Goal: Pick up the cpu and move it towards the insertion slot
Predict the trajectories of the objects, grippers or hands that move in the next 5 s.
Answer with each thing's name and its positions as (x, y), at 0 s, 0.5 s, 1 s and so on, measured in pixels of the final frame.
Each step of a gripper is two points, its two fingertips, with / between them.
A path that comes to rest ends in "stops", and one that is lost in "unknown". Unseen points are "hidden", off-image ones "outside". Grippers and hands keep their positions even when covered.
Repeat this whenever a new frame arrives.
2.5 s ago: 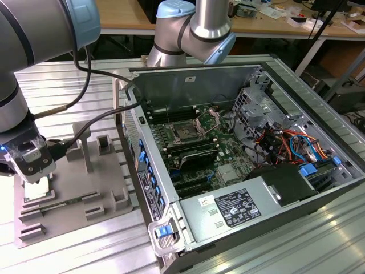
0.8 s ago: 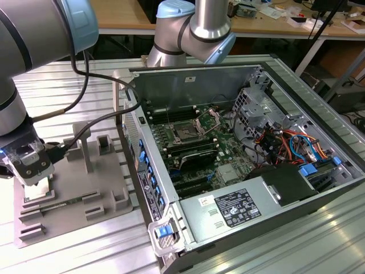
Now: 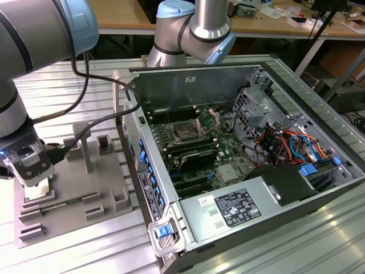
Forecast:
gripper: (35, 181)/(34, 181) (35, 181)/(34, 181) (35, 182)/(34, 182) (35, 183)/(35, 183) (35, 184)/(34, 184) (35, 185)/(35, 185) (35, 185)/(35, 185) (35, 185)/(35, 185) (39, 185)/(31, 186) (45, 183)/(25, 188) (50, 181)/(18, 188)

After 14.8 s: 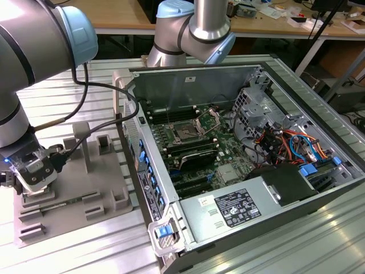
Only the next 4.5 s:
square silver CPU: (35, 184) (35, 184) (35, 183) (35, 183) (34, 182) (33, 180) (32, 179) (31, 177) (30, 176) (29, 174)
gripper: (48, 181)/(22, 188) (47, 181)/(22, 188) (47, 181)/(22, 188) (47, 180)/(21, 187) (46, 180)/(21, 186) (46, 179)/(20, 186) (46, 178)/(20, 185) (45, 177)/(19, 184) (43, 172)/(15, 179) (42, 170)/(15, 177)

